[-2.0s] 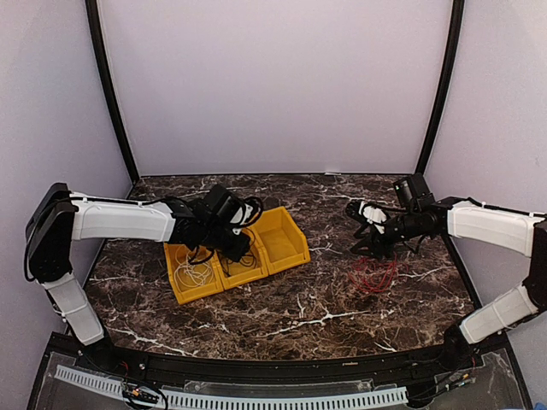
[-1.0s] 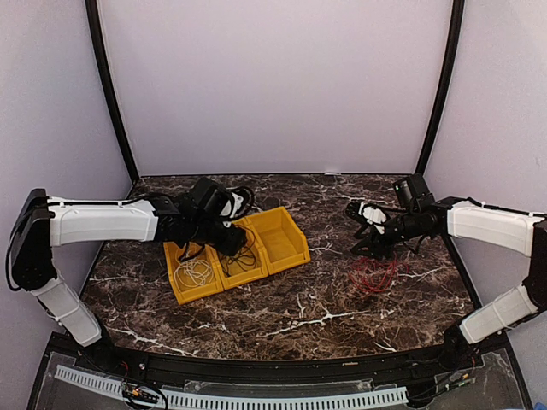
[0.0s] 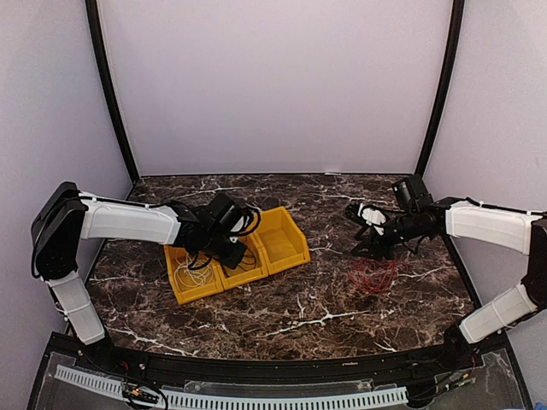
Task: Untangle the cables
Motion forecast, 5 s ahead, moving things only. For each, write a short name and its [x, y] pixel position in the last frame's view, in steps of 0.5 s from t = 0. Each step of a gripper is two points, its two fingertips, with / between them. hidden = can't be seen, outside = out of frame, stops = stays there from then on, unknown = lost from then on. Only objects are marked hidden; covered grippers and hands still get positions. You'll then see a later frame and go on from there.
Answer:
long red cable: [373, 272] [373, 272] [373, 272] [373, 270] [364, 255] [352, 254] [348, 255] [344, 256] [336, 251] [330, 243] [317, 224]
robot's left gripper: [238, 256]/[238, 256] [237, 243]/[249, 249] [277, 227]/[292, 237] [311, 250]/[323, 260] [318, 242]/[331, 253] [330, 233]/[345, 242] [337, 227]/[349, 234] [337, 233]/[337, 233] [321, 227]/[321, 227] [318, 225]/[318, 225] [276, 168]/[276, 168]
robot's right gripper: [352, 253]/[356, 238] [360, 246]/[366, 232] [381, 258]/[389, 244] [378, 251]/[386, 238] [367, 227]/[367, 227] [354, 221]/[354, 220] [353, 224]/[353, 224] [352, 230]/[352, 228] [348, 246]/[350, 232] [334, 255]/[334, 254] [343, 246]/[343, 246]

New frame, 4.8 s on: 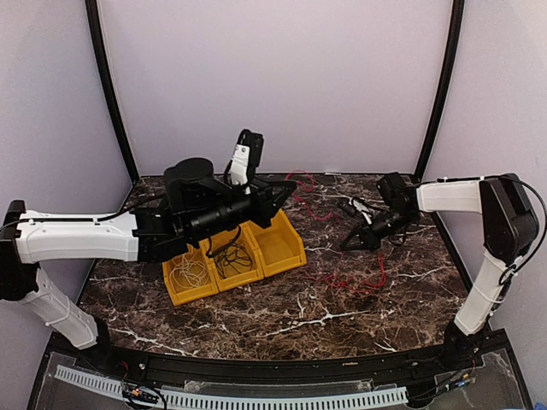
long red cable: [321, 228] [306, 216] [291, 204] [274, 198] [267, 212] [268, 224] [269, 227] [271, 230] [273, 234] [274, 238] [275, 243]
robot's left gripper: [293, 184]/[293, 184] [237, 173]/[238, 173] [239, 165]/[239, 165] [234, 163]/[234, 163] [240, 166]/[240, 166] [251, 181]/[251, 181] [248, 172]/[248, 172] [252, 170]/[253, 170] [277, 187]/[277, 187] [281, 219]/[281, 219] [279, 228]/[279, 228]
robot's right gripper: [342, 248]/[342, 248] [338, 236]/[338, 236] [322, 191]/[322, 190] [294, 172]/[294, 172] [282, 198]/[282, 197] [306, 235]/[309, 225] [343, 246]/[347, 231] [351, 245]/[356, 227] [353, 244]/[358, 226] [352, 247]/[357, 228] [352, 249]/[357, 230]

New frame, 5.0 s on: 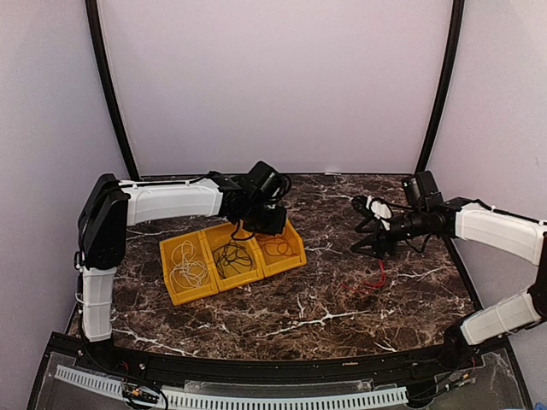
short red cable: [369, 278] [369, 278] [369, 278] [369, 278] [369, 278] [369, 281] [360, 272] [332, 253] [290, 242] [279, 240] [279, 239]
robot's left gripper: [279, 229]/[279, 229] [268, 230]/[280, 231] [258, 217]/[275, 218] [297, 223]/[314, 231] [362, 268]/[378, 276] [382, 275]/[394, 279] [374, 282]/[375, 282] [360, 236]/[361, 236] [300, 228]/[301, 229] [290, 224]/[291, 224] [288, 227]/[289, 227]
robot's right gripper: [352, 249]/[357, 231] [352, 252]/[356, 233] [360, 242]/[368, 224] [384, 255]/[395, 237] [400, 256]/[416, 238] [397, 241]/[414, 226] [396, 242]/[413, 227] stops

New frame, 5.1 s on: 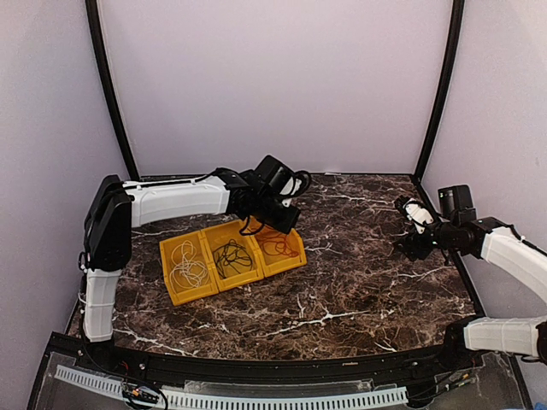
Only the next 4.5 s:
yellow three-compartment bin: [232, 256] [232, 256] [228, 259] [221, 259] stops
white cable: [188, 266] [188, 266] [181, 267] [175, 267] stops
black cable: [232, 258] [232, 258] [227, 260] [220, 260] stops
long red cable: [275, 243] [275, 243] [271, 246] [265, 248] stops
short red cable: [279, 239] [282, 241] [277, 244] [268, 246] [268, 247] [268, 248] [266, 247] stops
robot's left gripper: [293, 224]/[294, 224] [300, 236]/[301, 237] [292, 242]/[294, 244] [274, 224]/[283, 230] [264, 238]/[275, 246] [268, 256]/[274, 262] [269, 254]/[270, 254] [260, 238]/[270, 247] [220, 177]/[240, 187] unknown
robot's right gripper: [395, 244]/[410, 229] [394, 245]/[410, 229] [393, 246]/[409, 230] [393, 246]/[409, 230] [393, 247]/[408, 231] [392, 248]/[407, 232] [392, 248]/[407, 232] [392, 247]/[408, 231] [386, 184]/[407, 165] unknown

